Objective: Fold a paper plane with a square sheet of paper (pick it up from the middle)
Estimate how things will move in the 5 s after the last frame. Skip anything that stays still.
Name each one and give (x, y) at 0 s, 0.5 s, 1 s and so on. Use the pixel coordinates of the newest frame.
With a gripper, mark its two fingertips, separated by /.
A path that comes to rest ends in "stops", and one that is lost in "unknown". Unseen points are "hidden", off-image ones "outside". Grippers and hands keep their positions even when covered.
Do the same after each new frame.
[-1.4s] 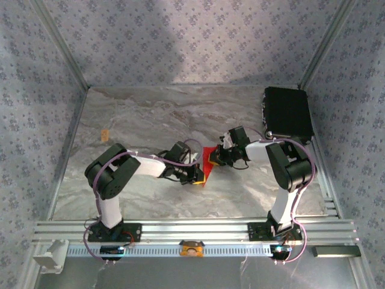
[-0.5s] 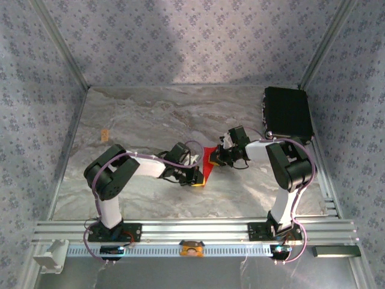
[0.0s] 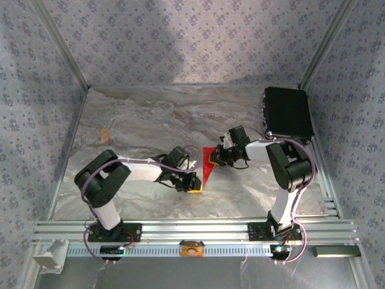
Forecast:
robot's left gripper: (200, 191)/(201, 190) (207, 169)/(207, 169) (214, 170)/(214, 170) (211, 176)/(211, 176) (208, 182)/(208, 182) (201, 191)/(201, 191) (203, 176)/(203, 176) (210, 169)/(210, 169) (208, 173)/(208, 173) stops

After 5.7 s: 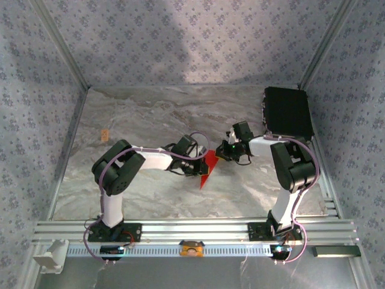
robot's right gripper: (216, 155)/(218, 156) (222, 152)/(223, 153) (220, 150)/(222, 151) (219, 150)/(221, 151) (214, 152)/(215, 152) (217, 155)/(218, 156) (225, 147)/(226, 148) (221, 146)/(222, 147) (218, 151)/(220, 151) (215, 158)/(215, 159) (216, 158)/(216, 158)

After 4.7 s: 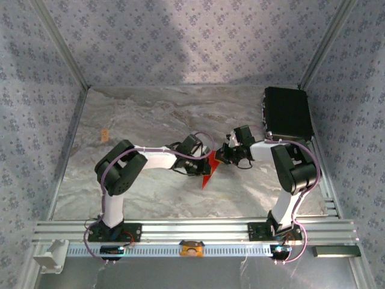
robot's left gripper: (210, 174)/(210, 174) (215, 168)/(215, 168) (215, 169)/(215, 169) (210, 176)/(212, 176) (208, 179)/(210, 179) (202, 185)/(204, 186) (194, 182)/(195, 182) (192, 169)/(195, 168) (200, 167)/(203, 166) (202, 170)/(205, 169) (204, 172)/(206, 172)
robot's right gripper: (215, 158)/(216, 158) (216, 158)/(216, 158) (216, 158)/(216, 158) (216, 158)/(216, 158) (216, 158)/(216, 158) (216, 158)/(216, 158) (214, 157)/(216, 158) (220, 157)/(224, 159) (221, 162)/(224, 164) (219, 165)/(222, 167) (216, 169)/(219, 170)

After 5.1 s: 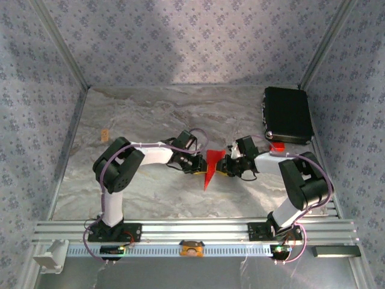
red folded paper plane: (212, 166) (213, 166) (213, 166) (197, 160) (182, 161) stops
robot's left gripper: (205, 172)/(207, 172) (208, 173)/(210, 172) (210, 173)/(210, 173) (190, 161)/(190, 161) (180, 166)/(180, 166) (178, 166)/(180, 166) (176, 165)/(181, 165) (176, 163)/(183, 163) (178, 162)/(184, 162) (178, 163)/(184, 164) (179, 166)/(183, 166)

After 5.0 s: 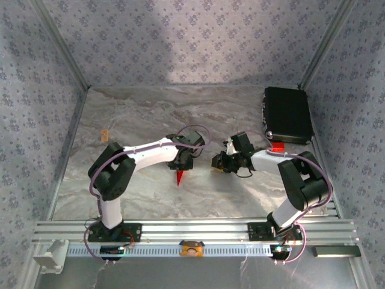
robot's left gripper: (179, 166)/(183, 166) (178, 168)/(181, 168) (178, 169)/(181, 169) (178, 169)/(185, 169) (181, 169)/(188, 169) (182, 169)/(190, 169) (182, 166)/(191, 165) (171, 158)/(183, 156) (124, 148)/(142, 140) (105, 145)/(126, 139) (108, 139)/(128, 137)
robot's right gripper: (211, 165)/(214, 167) (211, 165)/(214, 167) (211, 165)/(214, 167) (211, 166)/(214, 167) (213, 164)/(216, 165) (215, 161)/(219, 163) (217, 160)/(221, 162) (225, 144)/(233, 145) (252, 135)/(268, 135) (255, 144)/(270, 142) (256, 139)/(277, 139)

